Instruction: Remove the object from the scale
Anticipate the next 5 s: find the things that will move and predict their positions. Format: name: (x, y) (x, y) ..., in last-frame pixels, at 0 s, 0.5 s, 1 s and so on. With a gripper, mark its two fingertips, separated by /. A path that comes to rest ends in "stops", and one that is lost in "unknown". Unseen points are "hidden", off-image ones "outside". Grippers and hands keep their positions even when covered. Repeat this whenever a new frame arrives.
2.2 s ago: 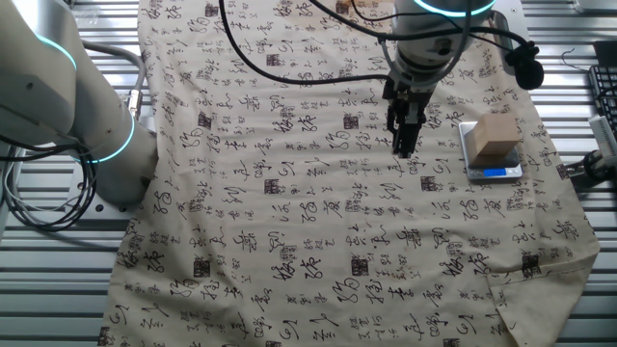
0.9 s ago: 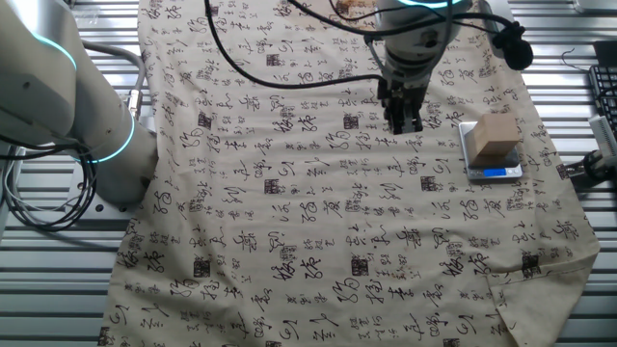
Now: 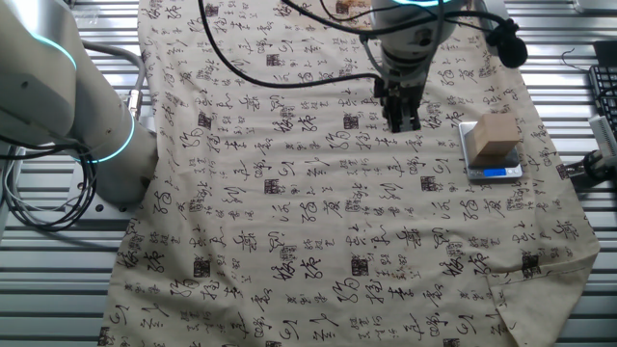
gripper: (394, 128)/(394, 128) (394, 128)/(394, 128) (393, 128)/(393, 128) (392, 127)/(392, 127) (393, 129)/(393, 129) (439, 120)/(439, 120) (485, 110)/(485, 110) (497, 107)/(497, 107) (499, 108)/(499, 109) (501, 109)/(503, 121) (501, 100)/(507, 134)

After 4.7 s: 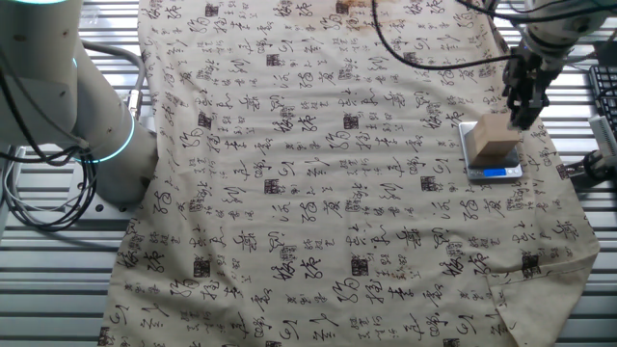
gripper: (506, 103)/(509, 123) (499, 99)/(506, 136) (497, 103)/(504, 140) (495, 99)/(501, 135) (494, 102)/(499, 138) (492, 105)/(497, 141) stops

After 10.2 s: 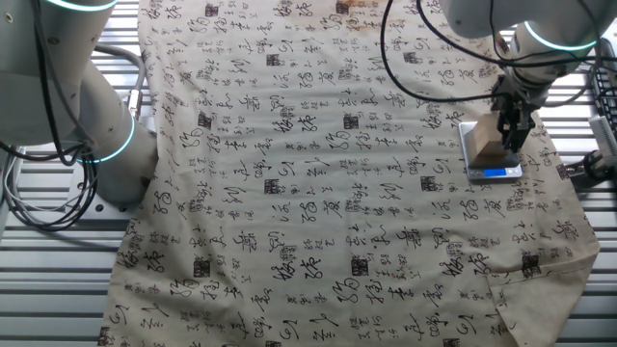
wooden block: (496, 135) (495, 134) (494, 134) (494, 133) (495, 132) (499, 128) (499, 128) (492, 130) (484, 131) (475, 133) (467, 133)
gripper: (495, 112)/(502, 147) (494, 113)/(502, 148) (494, 119)/(500, 145) (495, 119)/(499, 144) (496, 119)/(500, 144) (500, 114)/(505, 139) (500, 113)/(505, 139) (493, 115)/(498, 141) (482, 117)/(488, 143) (474, 118)/(480, 144) (465, 118)/(471, 144)

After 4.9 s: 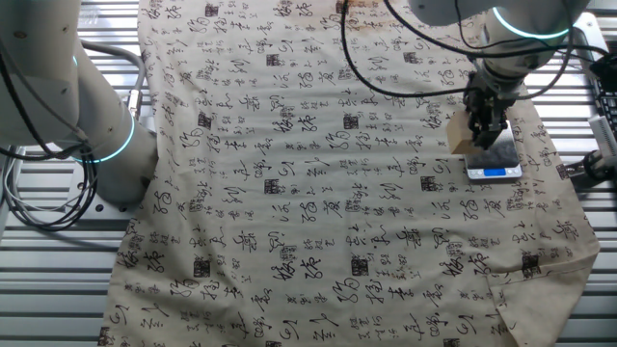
wooden block: (469, 133) (459, 134) (448, 135) (442, 134) (442, 134) (442, 135) (441, 136) (441, 137) (441, 137) (437, 139) (430, 141)
gripper: (467, 118)/(473, 144) (458, 119)/(463, 145) (446, 120)/(451, 146) (441, 119)/(446, 145) stops

